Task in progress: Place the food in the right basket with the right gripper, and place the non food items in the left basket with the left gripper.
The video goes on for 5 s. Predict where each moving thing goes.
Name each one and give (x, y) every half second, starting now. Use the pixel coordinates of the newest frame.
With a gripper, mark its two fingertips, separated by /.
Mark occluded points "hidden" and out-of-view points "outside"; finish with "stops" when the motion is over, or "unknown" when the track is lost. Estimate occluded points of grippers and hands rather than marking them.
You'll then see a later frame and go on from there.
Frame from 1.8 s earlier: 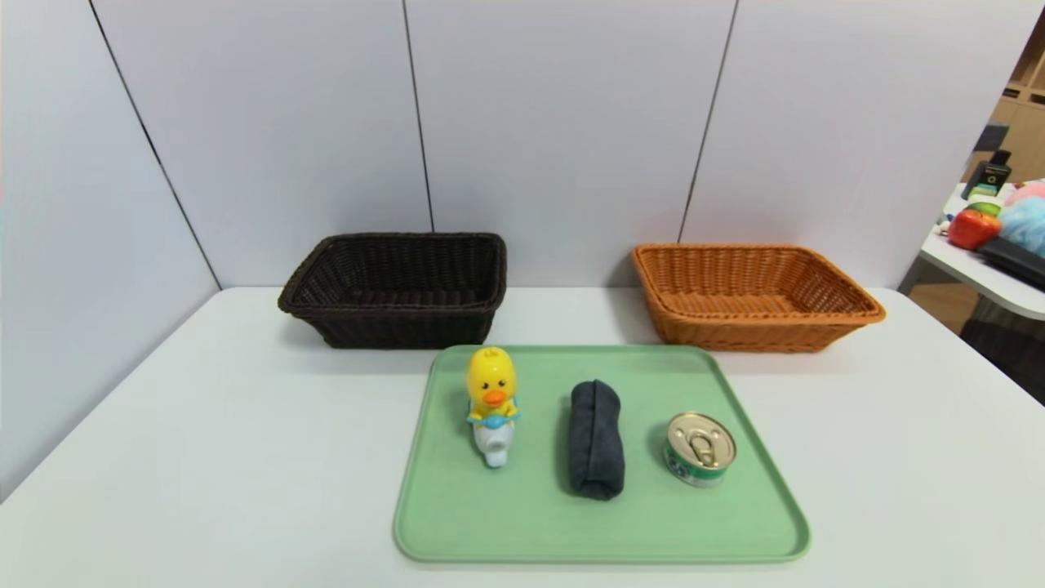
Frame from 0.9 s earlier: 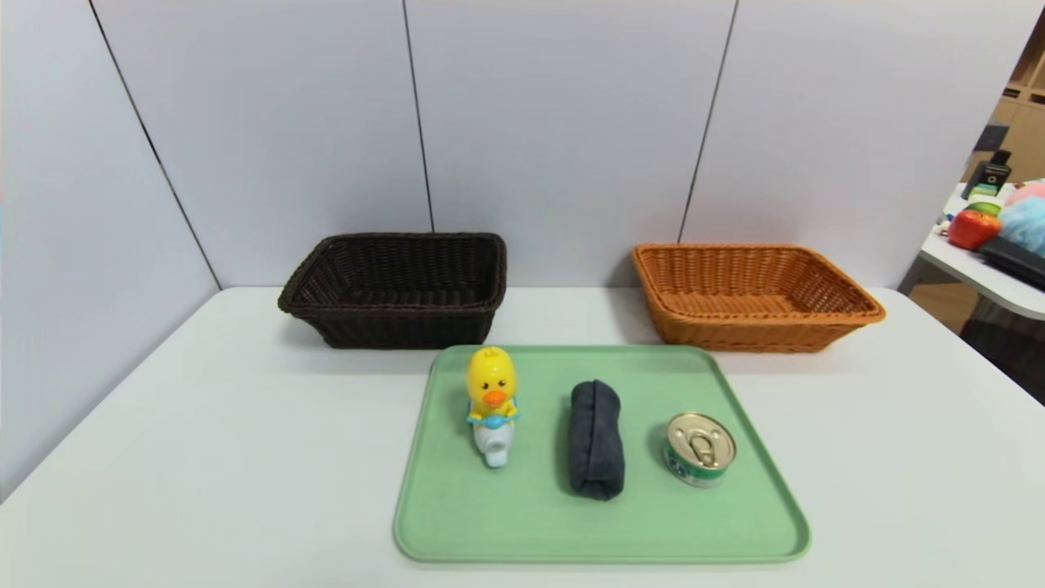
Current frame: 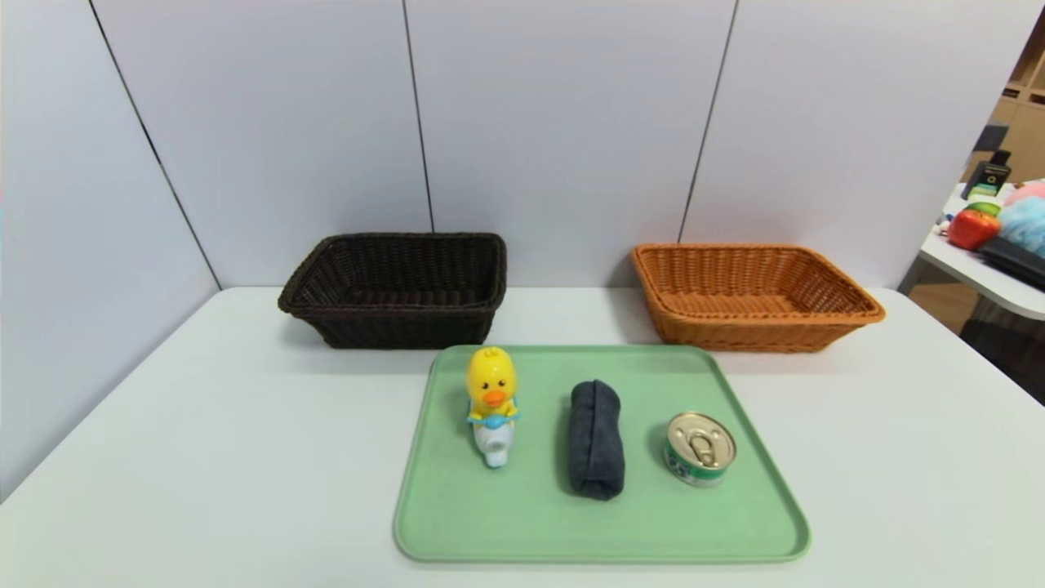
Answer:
robot's left gripper: outside outside outside/(93, 517) (109, 416)/(201, 453) (236, 411)/(308, 465) (338, 459)/(400, 544) (430, 432)/(510, 493) (468, 440)/(556, 492) (469, 419)/(557, 459) (470, 413)/(558, 443) (470, 419)/(554, 446)
robot's right gripper: outside outside outside (938, 461)/(1033, 440) (889, 490)/(972, 455) (866, 467)/(945, 433) (849, 457)/(928, 425) (847, 452)/(926, 423) (842, 438)/(921, 410) (833, 434)/(910, 407) (828, 434)/(905, 408)

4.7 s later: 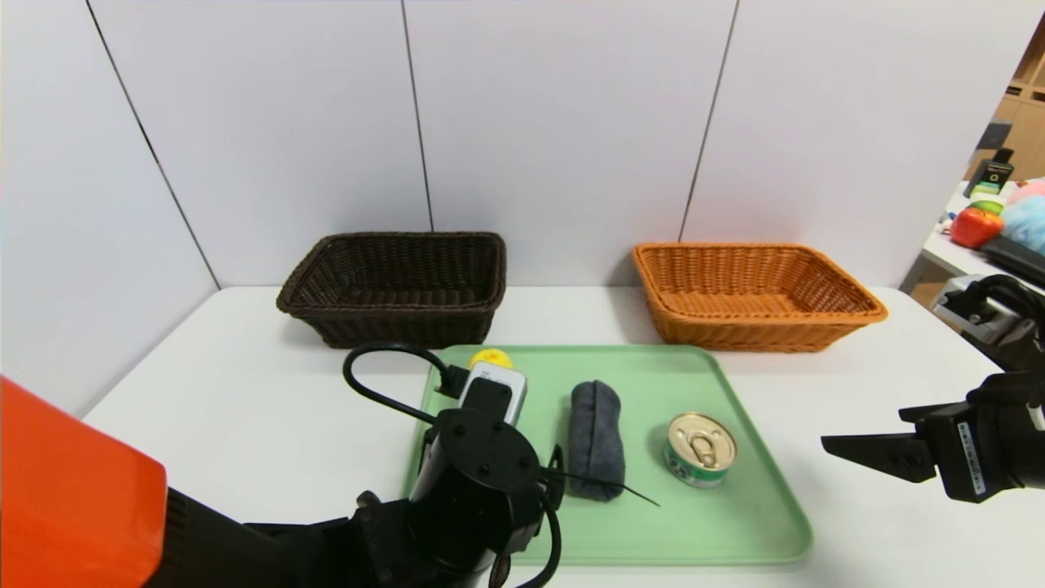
yellow duck toy: (493, 405) (493, 405) (493, 405) (493, 405) (493, 405) (492, 405) (488, 404) (485, 400) (482, 354) (424, 270) (363, 196)
robot's left gripper: (470, 419)/(556, 449) (463, 416)/(545, 441) (453, 407)/(534, 429) (454, 398)/(533, 418) (452, 395)/(529, 414) (458, 394)/(516, 408) (468, 398)/(507, 407) (466, 393)/(505, 402) (459, 365)/(497, 373) (404, 288)/(445, 296) (340, 221)/(382, 227)
robot's right gripper: (831, 434)/(908, 408) (827, 435)/(904, 408) (825, 435)/(901, 408) (823, 437)/(898, 410) (822, 440)/(896, 412) (819, 441)/(893, 413) (814, 437)/(888, 409) stops

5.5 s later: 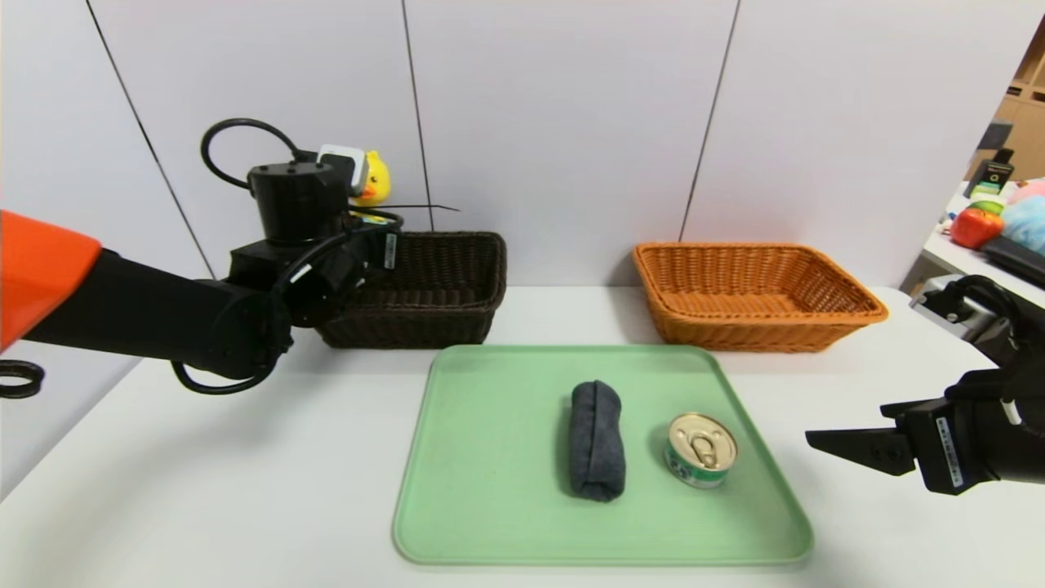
yellow duck toy: (369, 196) (390, 217) (391, 245) (390, 274) stops
robot's left gripper: (355, 222)/(390, 227) (377, 240)/(408, 245) (377, 242)/(406, 247) (373, 239)/(418, 247) (356, 219)/(415, 228) (338, 241)/(410, 256) (406, 310)/(485, 348) (494, 330)/(571, 378) (514, 340)/(592, 380) (511, 354)/(594, 385) (544, 372)/(633, 408)
robot's right gripper: (816, 430)/(891, 403) (818, 431)/(893, 405) (819, 434)/(894, 407) (818, 431)/(894, 405) (818, 429)/(894, 403) (827, 423)/(903, 397) (829, 425)/(906, 398) (830, 426)/(908, 400) (832, 433)/(909, 406) (832, 433)/(910, 407) (834, 441)/(912, 414)

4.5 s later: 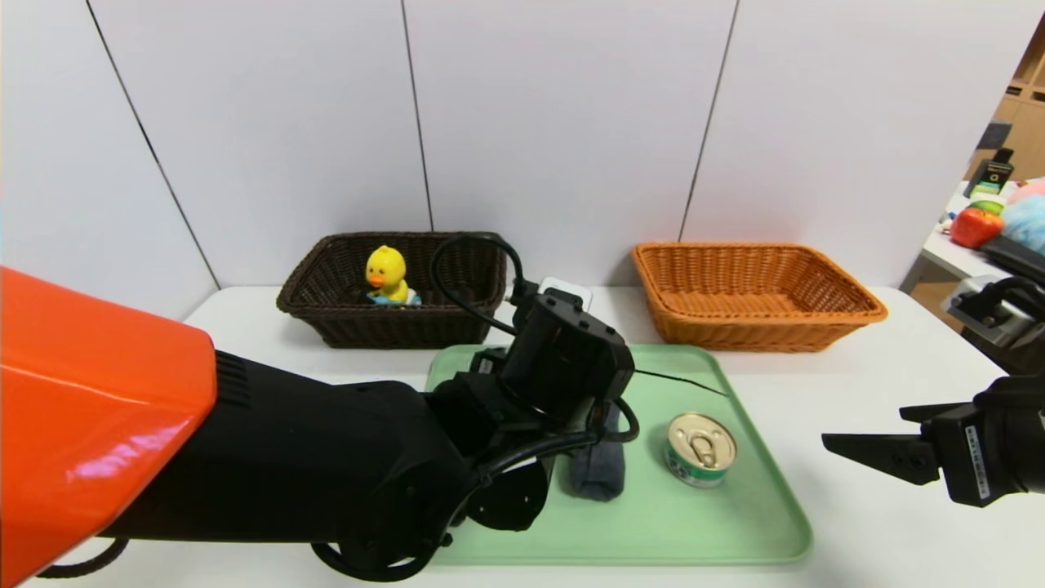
rolled dark gray towel: (596, 439) (596, 439) (596, 439) (596, 439) (595, 438) (594, 436) hidden hidden (414, 236) (435, 228) (446, 245)
robot's left gripper: (509, 354)/(592, 384) (543, 370)/(632, 406) (551, 396)/(636, 429) (551, 408)/(632, 440) (556, 411)/(626, 439) (584, 411)/(592, 415) (514, 343)/(523, 345) (405, 256)/(413, 259) (411, 230)/(417, 235) (439, 224)/(444, 229) (449, 238)/(454, 241)
robot's right gripper: (832, 433)/(910, 406) (834, 441)/(912, 414) (837, 444)/(915, 418) (837, 446)/(916, 420) (838, 447)/(917, 421) (839, 449)/(918, 422) (839, 449)/(917, 422) (839, 451)/(917, 424) (844, 458)/(923, 430) (851, 473)/(931, 444) (850, 472)/(930, 444)

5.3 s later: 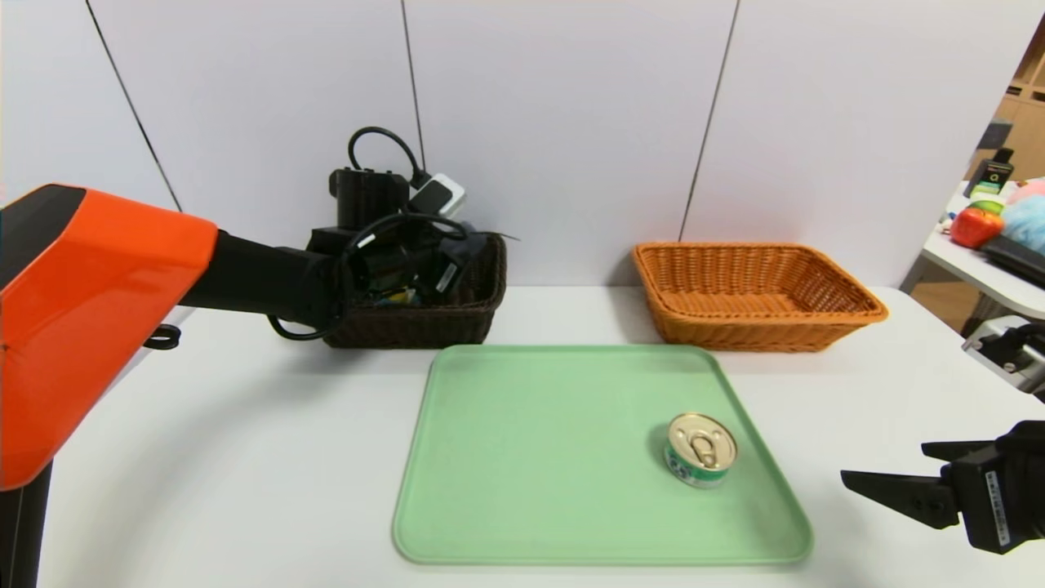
rolled dark gray towel: (454, 258) (462, 279) stops
robot's left gripper: (442, 239)/(467, 257) (435, 226)/(477, 255) (436, 234)/(493, 266) (432, 325)/(496, 378) (434, 346)/(500, 410) (436, 352)/(501, 415) (442, 356)/(507, 417) stops
robot's right gripper: (851, 469)/(932, 442) (853, 468)/(935, 442) (857, 466)/(939, 439) (842, 453)/(921, 421) (788, 453)/(859, 414) (732, 440)/(797, 397) (706, 461)/(768, 411) (694, 465)/(755, 409) (678, 434)/(751, 397) (671, 442)/(745, 413) (672, 454)/(747, 428)

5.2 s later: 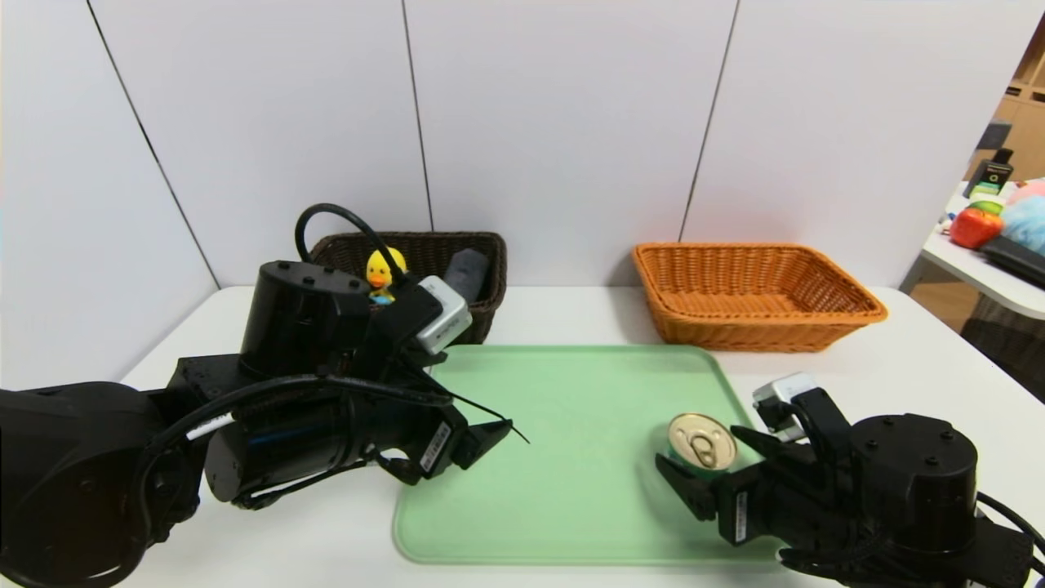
green food can with gold lid: (699, 449) (699, 449) (699, 449) (700, 448) (701, 447) (707, 423) (723, 364) (739, 271) (758, 219) (755, 235) (749, 250)
robot's right gripper: (668, 451)/(743, 426) (662, 456)/(735, 432) (661, 457)/(733, 434) (660, 446)/(732, 427) (677, 445)/(718, 434) (680, 423)/(721, 413) (698, 366)/(740, 359) (714, 271)/(758, 268) (738, 214)/(782, 215) (739, 241)/(779, 242) (735, 255)/(772, 256)

